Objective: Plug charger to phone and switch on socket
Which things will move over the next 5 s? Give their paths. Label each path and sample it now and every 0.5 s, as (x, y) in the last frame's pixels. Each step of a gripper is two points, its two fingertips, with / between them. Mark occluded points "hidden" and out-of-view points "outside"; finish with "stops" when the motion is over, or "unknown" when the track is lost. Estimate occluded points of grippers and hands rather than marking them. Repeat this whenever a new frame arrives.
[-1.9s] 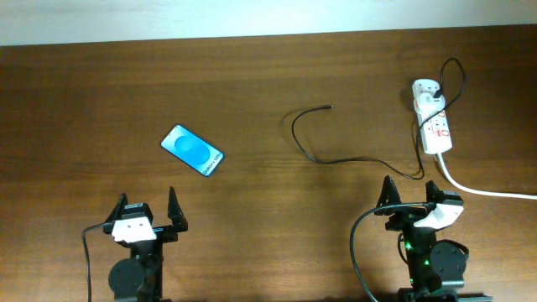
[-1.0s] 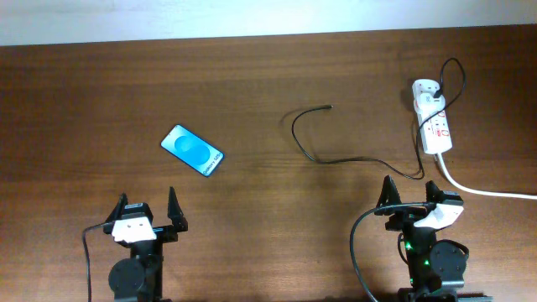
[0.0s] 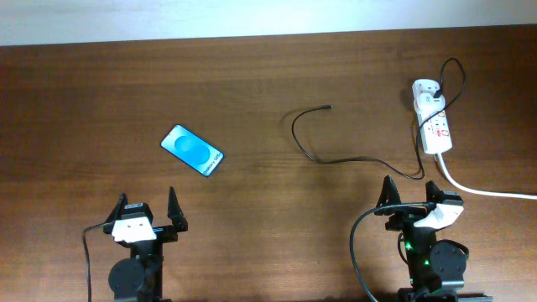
robot's left gripper: (126, 196)/(170, 189) (125, 196)/(170, 189) (129, 195)/(172, 188) (127, 197)/(171, 189) (125, 169)/(169, 160) (171, 125)/(207, 115) (176, 140)/(212, 126) (180, 177)/(208, 147) (175, 154)/(202, 123) (175, 157)/(203, 130) (179, 168)/(206, 144)

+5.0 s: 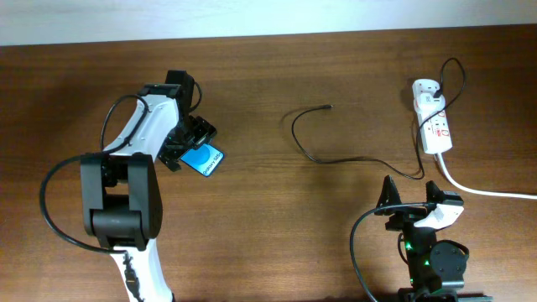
blue-screen smartphone: (192, 150) (192, 150) (200, 147) (201, 144) (197, 148) (194, 151) (192, 152) (193, 152) (195, 152) (200, 149) (211, 143)
robot's left gripper: (179, 168)/(206, 144) (171, 166)/(197, 140) (176, 161)/(200, 135) (189, 161)/(208, 131) (196, 168)/(210, 137) (183, 166)/(204, 139) (179, 164)/(199, 136) (186, 166)/(202, 140) (186, 165)/(202, 142) (191, 158)/(211, 136) (207, 158)/(226, 137)

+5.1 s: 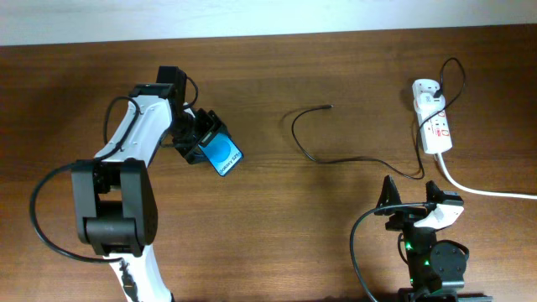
blue-screen smartphone: (213, 143) (226, 128) (230, 122) (230, 121) (230, 121) (229, 121) (227, 119) (228, 116) (247, 112) (266, 107) (250, 122)
robot's left gripper: (209, 158)/(229, 136) (221, 142)/(230, 115) (229, 135)/(232, 105) (230, 134)/(232, 105) (230, 133)/(232, 104) (230, 133)/(232, 104) (229, 133)/(232, 104) (227, 136)/(231, 100) (52, 171)/(107, 148) (209, 127)/(209, 111) (234, 120)/(231, 103)
robot's right gripper: (389, 177)/(428, 182) (389, 177)/(428, 182) (389, 177)/(428, 182) (378, 156)/(415, 157) (252, 141)/(283, 129) (215, 127)/(251, 118) (218, 124)/(232, 121) (229, 126)/(230, 126) (324, 112)/(325, 112) (312, 116)/(312, 116) (246, 125)/(246, 125)

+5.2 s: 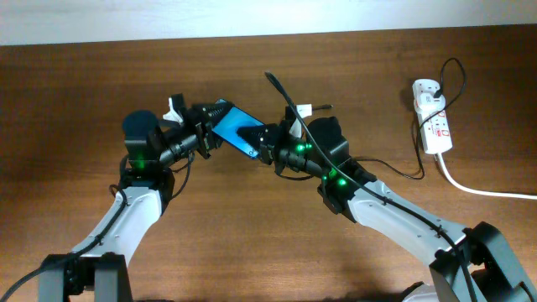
blue-screen smartphone: (240, 129) (244, 122) (242, 123) (230, 131) (211, 137) (209, 136) (208, 131) (216, 119) (225, 110) (220, 110) (219, 112)
black charger cable: (383, 161) (383, 161) (383, 161) (383, 161) (383, 161) (383, 161) (389, 165) (385, 167) (365, 162) stops
robot's left gripper: (234, 116)/(232, 105) (241, 120)/(239, 109) (242, 118)/(241, 115) (222, 136)/(221, 135) (207, 135)/(207, 133) (205, 134)/(205, 132) (205, 134)/(205, 133) (226, 118)/(226, 117) (217, 106)/(217, 106) stops
robot's right gripper: (241, 132)/(241, 133) (248, 124)/(248, 125) (247, 125)/(247, 125) (247, 132)/(256, 145) (321, 103)/(336, 116) (311, 106)/(318, 119) (306, 116)/(306, 116) (303, 176)/(303, 176) (258, 181)/(258, 181) (256, 177)/(256, 177) (256, 177)/(256, 177)

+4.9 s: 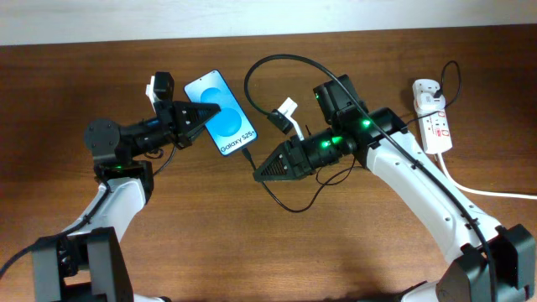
blue-screen smartphone: (221, 112) (214, 110) (216, 111) (221, 111) (221, 112) (221, 113) (218, 111) (215, 106) (212, 103) (212, 102) (221, 117)
robot's left gripper: (219, 109)/(218, 109) (213, 108)/(213, 107) (217, 108)/(217, 108) (219, 108)/(218, 108) (219, 109)/(219, 108) (219, 110)/(219, 110) (218, 109)/(218, 109) (214, 103)/(214, 103) (212, 102)/(212, 102) (213, 103)/(213, 103) (223, 120)/(223, 120)
robot's right gripper: (256, 177)/(256, 177) (256, 179)/(256, 179) (255, 177)/(256, 177) (255, 178)/(255, 178) (256, 179)/(256, 179) (255, 178)/(256, 178) (254, 175)/(254, 175) (254, 170)/(254, 170) (252, 167)/(252, 167) (256, 166)/(257, 165) (248, 168)/(260, 163)

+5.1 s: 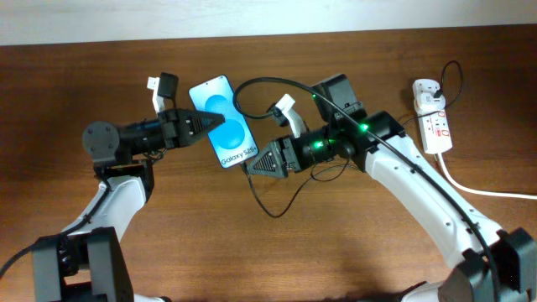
blue-screen smartphone: (223, 121) (235, 117) (246, 113) (291, 132) (285, 145) (281, 148) stops
black charger cable: (357, 163) (363, 163) (368, 163) (379, 165) (374, 169) stops
robot's left gripper: (223, 118)/(222, 118) (217, 105)/(217, 104) (234, 111)/(234, 111) (306, 111)/(306, 111) (276, 145)/(290, 141) (195, 115)/(228, 104) (54, 118)/(117, 98) (47, 120)/(110, 98) (51, 132)/(113, 111) (33, 232)/(103, 220) (130, 198)/(179, 193)
robot's right gripper: (250, 169)/(264, 163) (253, 154)/(254, 153) (245, 159)/(280, 137) (357, 140)/(407, 133) (343, 136)/(389, 139) (459, 137)/(459, 137) (447, 111)/(447, 111) (442, 111)/(442, 111) (434, 126)/(434, 126) outside outside

